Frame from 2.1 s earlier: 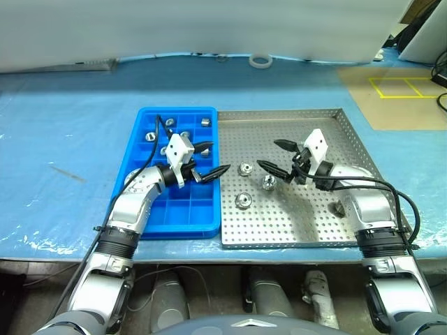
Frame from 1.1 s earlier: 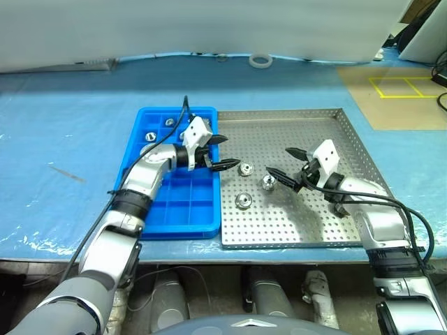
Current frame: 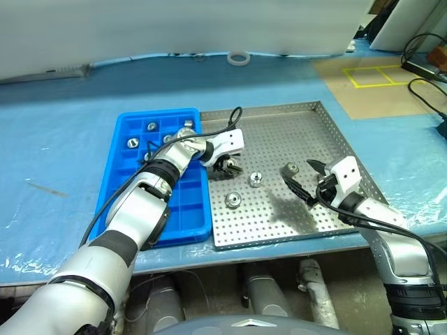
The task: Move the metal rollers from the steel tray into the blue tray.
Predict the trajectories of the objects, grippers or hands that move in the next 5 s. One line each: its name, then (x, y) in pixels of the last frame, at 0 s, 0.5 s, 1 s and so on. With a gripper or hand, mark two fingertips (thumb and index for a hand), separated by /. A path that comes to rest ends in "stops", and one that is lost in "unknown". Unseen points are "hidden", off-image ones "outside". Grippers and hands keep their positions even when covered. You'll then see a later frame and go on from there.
metal roller: (231, 165) (227, 150) (196, 116) (177, 136) (163, 156) (160, 165) hidden (126, 181) (129, 180) (131, 179) hidden
metal roller: (233, 200) (236, 200) (248, 202) (253, 203) (256, 204) (254, 203) (242, 200) (234, 199) (243, 180) (228, 149) (178, 146)
metal roller: (256, 179) (260, 180) (275, 184) (280, 185) (284, 187) (281, 185) (266, 181) (256, 179) (257, 179) (267, 182) (280, 185)
metal roller: (290, 170) (295, 172) (308, 179) hidden hidden hidden (303, 174) (290, 170) (291, 170) (301, 175) (312, 181)
metal roller: (324, 177) hidden hidden hidden (365, 198) (366, 198) hidden (321, 177) hidden hidden hidden
metal roller: hidden (330, 200) hidden hidden (365, 218) (359, 214) (342, 204) (328, 199) (329, 199) (333, 200) hidden
blue compartment tray: (155, 176) (160, 174) (176, 170) (184, 169) (189, 168) (185, 169) (168, 172) (156, 176) (157, 176) (168, 173) (183, 169)
left gripper: (239, 156)/(242, 170) (237, 140)/(241, 147) (202, 101)/(210, 105) (176, 120)/(188, 121) (156, 140)/(171, 137) (175, 146)/(195, 151) (249, 158)/(255, 182) (246, 182)/(240, 205) (254, 172)/(251, 190) (232, 140)/(240, 153) (173, 134)/(191, 141)
right gripper: (306, 161)/(282, 175) (285, 148)/(265, 167) (247, 133)/(233, 155) (239, 139)/(227, 160) (236, 143)/(226, 165) (254, 148)/(241, 170) (295, 155)/(277, 173) (304, 158)/(284, 176) (294, 153)/(276, 172) (267, 146)/(252, 166) (237, 144)/(227, 166)

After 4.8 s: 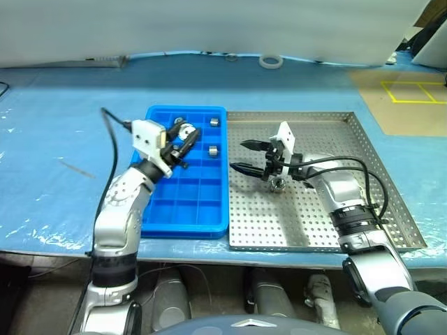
metal roller: hidden hidden (161, 166) hidden (138, 166) (135, 167) (131, 169) hidden (168, 155) (167, 156) hidden
metal roller: (186, 132) (166, 168) (145, 204) (151, 195) hidden hidden (123, 211) (148, 200) hidden hidden (152, 200)
metal roller: (278, 184) (283, 186) (287, 188) (283, 180) (267, 178) (257, 159) (248, 135) (191, 135) (172, 162) (179, 175) hidden
metal roller: (312, 181) hidden hidden hidden (299, 170) (297, 168) (294, 166) hidden hidden hidden (318, 181)
metal roller: hidden hidden (367, 200) hidden (335, 179) hidden hidden hidden hidden (369, 197) hidden
metal roller: hidden hidden (367, 221) (356, 211) (340, 202) (334, 198) (330, 195) hidden (372, 219) hidden hidden
blue compartment tray: (180, 170) (186, 169) (192, 168) (189, 161) (170, 164) (163, 166) (160, 167) (187, 162) (198, 161) (197, 161) (192, 161)
left gripper: (184, 121)/(200, 129) (158, 153)/(179, 160) (132, 186)/(158, 191) (201, 136)/(220, 150) (252, 142)/(265, 161) (255, 138)/(266, 154) (247, 126)/(257, 138) (186, 130)/(202, 137) (163, 159)/(182, 164) (166, 167)/(186, 171) (202, 143)/(220, 161)
right gripper: (240, 143)/(229, 165) (233, 146)/(224, 168) (226, 149)/(219, 172) (271, 142)/(257, 161) (308, 154)/(288, 171) (305, 151)/(284, 168) (292, 144)/(273, 162) (255, 143)/(243, 162) (239, 145)/(230, 165) (242, 147)/(233, 167) (264, 144)/(250, 162)

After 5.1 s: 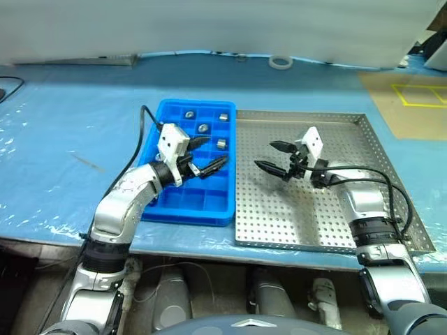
metal roller: hidden (145, 163) (142, 163) hidden (178, 151) (180, 151) (147, 161) (128, 168) (122, 171) (121, 171) hidden
metal roller: (152, 200) hidden hidden hidden (164, 188) (167, 188) hidden (118, 211) (115, 213) (114, 213) hidden
metal roller: hidden hidden hidden hidden (189, 172) (191, 172) hidden (142, 186) (139, 188) (144, 186) (169, 176)
metal roller: (318, 181) (307, 172) (294, 161) (245, 135) (218, 147) (216, 158) (188, 161) (171, 163) (166, 165) (171, 164) (196, 160)
metal roller: hidden hidden hidden hidden (381, 209) (383, 211) hidden (322, 170) (320, 166) (298, 149) (235, 141)
metal roller: hidden (344, 202) (339, 202) hidden (380, 231) (383, 232) (347, 205) (328, 191) (321, 187) (305, 180) (257, 170)
blue compartment tray: (191, 161) (172, 164) (173, 164) (187, 161) (208, 159) (210, 159) (175, 163) (157, 166) (151, 167) (156, 166) (184, 161)
left gripper: (211, 137)/(228, 158) (240, 147)/(255, 170) (220, 155)/(236, 177) (188, 156)/(207, 176) (161, 169)/(186, 185) (178, 159)/(200, 177) (229, 154)/(245, 177) (247, 158)/(260, 183) (246, 159)/(258, 183) (225, 155)/(241, 178) (182, 157)/(202, 176)
right gripper: (269, 143)/(254, 161) (307, 147)/(285, 158) (289, 154)/(277, 160) (237, 128)/(229, 136) (211, 138)/(206, 148) (226, 131)/(219, 147) (303, 143)/(284, 154) (336, 165)/(314, 169) (324, 161)/(309, 165) (299, 144)/(285, 151) (231, 135)/(224, 146)

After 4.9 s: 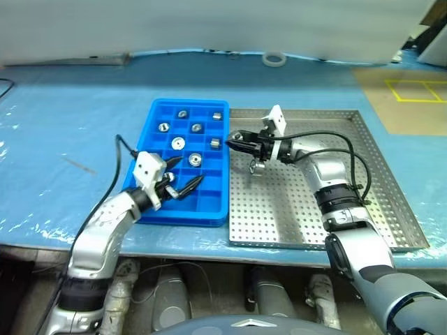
metal roller: hidden hidden (166, 153) (167, 153) (168, 153) (168, 153) hidden (153, 157) stops
metal roller: (168, 177) (173, 175) (177, 174) (180, 173) (180, 173) (180, 173) hidden hidden hidden hidden hidden
metal roller: (195, 160) (200, 159) (205, 158) (207, 158) (207, 158) (207, 158) (201, 158) (194, 158) (194, 158) (195, 158) hidden
metal roller: (237, 137) (229, 155) (220, 173) (209, 186) (201, 189) (197, 197) (193, 196) (188, 198) stops
metal roller: (257, 167) (255, 181) (252, 195) (245, 205) (238, 209) (235, 216) (254, 177) (263, 170) (341, 173) hidden hidden
blue compartment tray: (183, 161) (189, 160) (195, 159) (198, 159) (198, 159) (198, 159) (191, 159) (182, 161) (182, 161) (183, 161) (179, 161)
left gripper: (183, 157)/(203, 176) (177, 158)/(197, 176) (170, 160)/(191, 177) (165, 164)/(186, 181) (161, 167)/(183, 183) (164, 166)/(187, 183) (195, 160)/(213, 179) (210, 158)/(227, 179) (211, 160)/(227, 181) (213, 160)/(229, 181) (225, 158)/(240, 180)
right gripper: (233, 132)/(226, 142) (224, 149)/(219, 162) (215, 166)/(212, 181) (203, 179)/(203, 196) (195, 184)/(196, 200) (192, 176)/(191, 204) (226, 134)/(216, 153) (244, 127)/(230, 142) (243, 129)/(229, 146) (247, 134)/(233, 152) (265, 142)/(248, 158)
human hand: outside outside outside outside outside outside (439, 195)/(424, 177) (281, 178)/(266, 164) (348, 172)/(338, 165) (367, 168)/(355, 156) (369, 178)/(351, 154)

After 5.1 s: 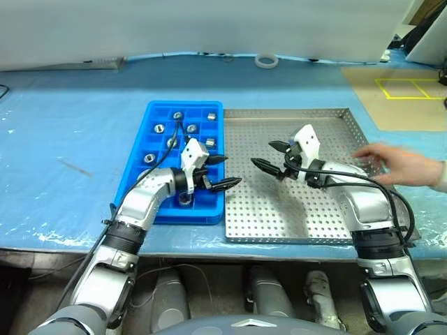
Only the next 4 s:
metal roller: (149, 158) (138, 163) (125, 169) (123, 171) (138, 164) (168, 153) (166, 153) hidden hidden
metal roller: hidden (129, 203) (117, 210) (115, 212) hidden hidden hidden hidden hidden
metal roller: hidden hidden (142, 186) hidden hidden (180, 172) (178, 173) (177, 174) hidden
metal roller: hidden hidden hidden hidden hidden (207, 158) (206, 158) (202, 158) (197, 158)
metal roller: (185, 198) (177, 202) (168, 204) (166, 206) (177, 202) (199, 195) (198, 196) (194, 197) (190, 198)
metal roller: hidden hidden (312, 164) (302, 166) (269, 161) (226, 161) (221, 172) (214, 178) (210, 179)
blue compartment tray: (178, 161) (166, 163) (153, 167) (151, 167) (168, 164) (198, 159) (196, 159) (191, 159) (186, 160)
left gripper: (228, 158)/(242, 179) (246, 154)/(257, 177) (247, 155)/(257, 179) (240, 154)/(252, 178) (210, 155)/(226, 176) (174, 161)/(196, 177) (180, 156)/(201, 174) (183, 145)/(203, 164) (187, 137)/(207, 156)
right gripper: (268, 143)/(251, 159) (300, 145)/(277, 157) (329, 147)/(310, 154) (309, 154)/(293, 158) (264, 153)/(253, 160) (211, 154)/(207, 166) (216, 148)/(210, 163) (231, 129)/(220, 145) (242, 127)/(229, 144)

